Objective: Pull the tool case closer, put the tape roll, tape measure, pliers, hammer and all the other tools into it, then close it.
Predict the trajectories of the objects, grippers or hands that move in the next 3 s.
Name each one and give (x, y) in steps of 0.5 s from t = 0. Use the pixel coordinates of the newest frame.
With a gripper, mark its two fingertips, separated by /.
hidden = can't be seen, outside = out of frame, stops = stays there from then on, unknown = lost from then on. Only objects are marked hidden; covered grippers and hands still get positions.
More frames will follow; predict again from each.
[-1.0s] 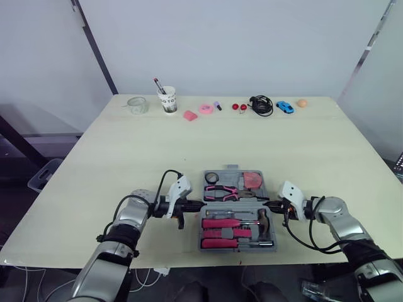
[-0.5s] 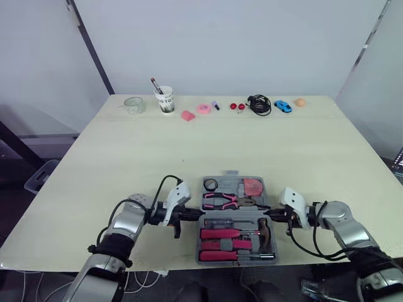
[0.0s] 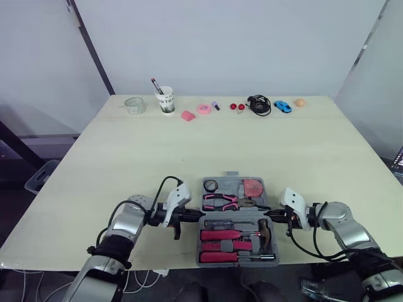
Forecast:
left gripper: (206, 214)/(205, 215) (206, 212)/(206, 214) (208, 216)/(207, 217) (212, 227)/(212, 228) (212, 236)/(211, 237) (194, 237)/(194, 239) (177, 239)/(177, 240)
right gripper: (263, 213)/(264, 215) (264, 212)/(265, 213) (262, 206)/(263, 208) (256, 193)/(256, 195) (251, 184)/(252, 186) (252, 186)/(254, 191) (252, 188)/(257, 197)

